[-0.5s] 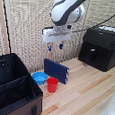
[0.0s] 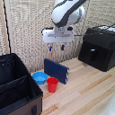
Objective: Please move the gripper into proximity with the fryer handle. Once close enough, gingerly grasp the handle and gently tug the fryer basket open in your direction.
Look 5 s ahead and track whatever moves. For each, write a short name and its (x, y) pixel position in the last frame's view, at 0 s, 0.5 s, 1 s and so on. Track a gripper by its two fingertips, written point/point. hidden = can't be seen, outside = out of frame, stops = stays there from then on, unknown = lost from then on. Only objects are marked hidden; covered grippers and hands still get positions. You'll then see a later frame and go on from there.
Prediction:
gripper: (62, 49)/(52, 50) (64, 51)/(53, 50) (67, 52)/(57, 51) (71, 52)/(61, 50) (79, 52)/(70, 50) (86, 52)/(79, 49) (92, 53)/(85, 50) (96, 55)/(88, 52) (94, 56)/(87, 54) (94, 56)/(90, 55) (92, 57)/(88, 56)

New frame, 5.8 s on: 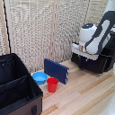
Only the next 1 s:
black air fryer basket: (91, 58) (89, 60) (88, 61)
gripper: (87, 60)/(82, 59) (81, 64)/(78, 62) (79, 65)/(75, 64)

